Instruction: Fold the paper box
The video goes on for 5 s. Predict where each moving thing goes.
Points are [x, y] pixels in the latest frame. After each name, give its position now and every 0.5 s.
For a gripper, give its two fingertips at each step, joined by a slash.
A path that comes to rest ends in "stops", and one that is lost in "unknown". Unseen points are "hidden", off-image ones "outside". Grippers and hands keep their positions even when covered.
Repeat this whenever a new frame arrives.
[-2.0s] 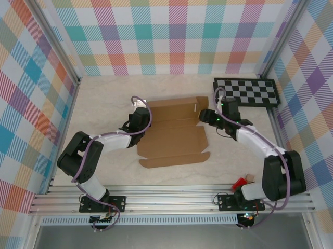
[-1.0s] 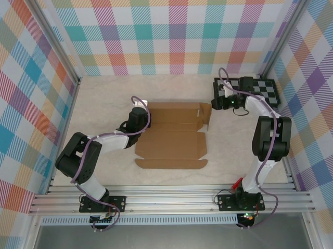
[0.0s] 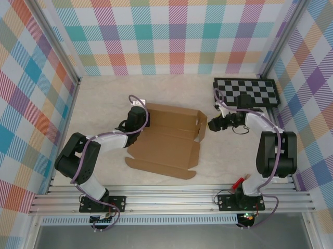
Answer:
robot's right gripper: [206, 125]/[211, 121] [204, 125]/[208, 120] [215, 114]/[219, 106] [205, 128]/[206, 118] [198, 128]/[200, 120] [197, 134]/[198, 124] [206, 125]/[208, 112] [211, 128]/[215, 117] [199, 133]/[200, 123] [203, 133]/[205, 120] [208, 133]/[210, 121]

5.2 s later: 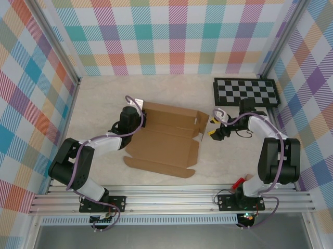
brown cardboard box: [165, 139] [166, 139] [163, 139] [166, 137] [170, 136] [170, 138] [169, 139] [168, 140] [169, 137] [175, 138] [178, 140]
robot's left gripper: [140, 109]/[141, 110] [141, 109]/[142, 110] [139, 110]/[140, 110] [137, 112]/[138, 112] [139, 113]/[140, 113] [141, 113]/[142, 113] [141, 114]/[142, 114] [141, 114]/[142, 114] [141, 114]/[142, 114] [144, 117]/[145, 117] [144, 122]/[146, 122]
robot's right gripper: [208, 134]/[211, 123] [206, 130]/[208, 120] [200, 130]/[201, 122] [195, 131]/[197, 125] [212, 119]/[216, 111] [214, 118]/[217, 110] [204, 120]/[205, 111] [198, 125]/[199, 118] [192, 121]/[197, 116] [192, 115]/[197, 111] [198, 112]/[198, 112]

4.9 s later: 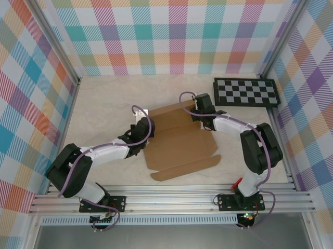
brown cardboard box: [178, 140] [177, 141] [178, 140] [179, 139] [180, 137] [181, 135] [182, 135] [181, 133] stops
robot's left gripper: [145, 122]/[146, 122] [145, 120]/[146, 120] [146, 119]/[147, 119] [147, 118]/[148, 118] [148, 117]/[149, 117] [147, 116]/[148, 116] [148, 116]/[149, 116] [147, 114]/[148, 114] stops
robot's right gripper: [197, 110]/[198, 110] [198, 114]/[202, 113] [195, 121]/[203, 120] [203, 120]/[203, 120] [202, 118]/[211, 119] [198, 109]/[208, 109] [202, 105]/[204, 105] [198, 108]/[206, 108] [199, 114]/[208, 114] [199, 108]/[201, 108] [198, 112]/[209, 111]

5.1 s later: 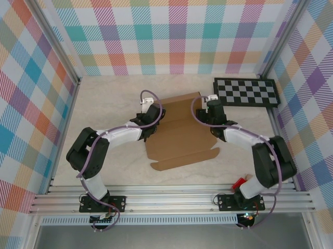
brown cardboard box: [180, 132] [178, 132] [177, 133] [177, 133] [177, 133] [177, 132] [180, 124] [184, 109] [187, 100] [187, 101] [184, 105]
robot's left gripper: [146, 113]/[147, 113] [145, 111]/[146, 111] [144, 112]/[146, 112] [144, 112]/[145, 112] [144, 113]/[145, 113] [144, 112]/[145, 113] [139, 114]/[152, 114] [131, 104]/[147, 107] [142, 88]/[155, 100] [169, 81]/[177, 96] [171, 88]/[177, 102]
robot's right gripper: [199, 111]/[211, 110] [209, 118]/[221, 118] [212, 138]/[223, 140] [208, 141]/[216, 143] [207, 142]/[215, 144] [209, 141]/[209, 141] [213, 127]/[213, 127] [216, 110]/[216, 110] [208, 81]/[208, 81] [195, 88]/[195, 88] [192, 87]/[192, 87]

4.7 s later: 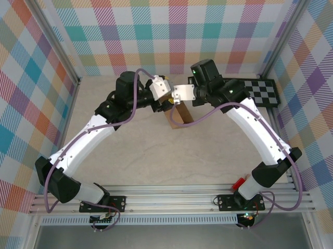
brown cardboard box: [186, 101] [181, 108] [179, 110] [177, 105] [175, 110] [181, 109] [182, 109] stops
robot's left gripper: [172, 84]/[178, 99] [171, 89]/[176, 101] [174, 93]/[174, 94] [164, 101]/[164, 101] [149, 112]/[149, 112] [123, 112]/[136, 115] [135, 93]/[147, 98] [146, 90]/[154, 95] [151, 95]/[152, 96] stops
robot's right gripper: [191, 87]/[191, 87] [192, 88]/[192, 88] [192, 91]/[192, 88] [206, 97]/[213, 87] [197, 112]/[205, 110] [196, 109]/[206, 107] [208, 97]/[219, 93] [211, 100]/[222, 96] [221, 101]/[230, 96] [215, 97]/[221, 91] [215, 96]/[219, 90]

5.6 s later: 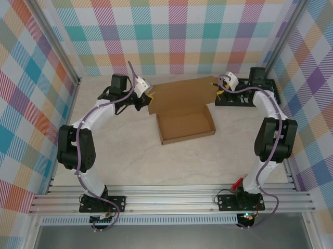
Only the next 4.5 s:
brown cardboard box: [184, 108] [185, 108] [184, 106] [182, 109] [183, 120] [182, 127] [175, 115] [173, 113] [170, 112] [169, 112]
robot's left gripper: [153, 98]/[153, 99] [154, 99]/[154, 99] [154, 95]/[154, 95] [156, 93]/[157, 93] [156, 107]/[156, 107] [155, 120]/[156, 120] [147, 110]/[148, 110] [138, 121]/[148, 118] [121, 67]/[131, 65] [156, 104]/[163, 103]
robot's right gripper: [218, 93]/[222, 86] [216, 92]/[220, 84] [212, 91]/[212, 91] [211, 97]/[211, 97] [211, 110]/[211, 110] [211, 122]/[211, 122] [199, 107]/[199, 107] [199, 104]/[199, 104] [196, 106]/[196, 106] [195, 108]/[196, 108]

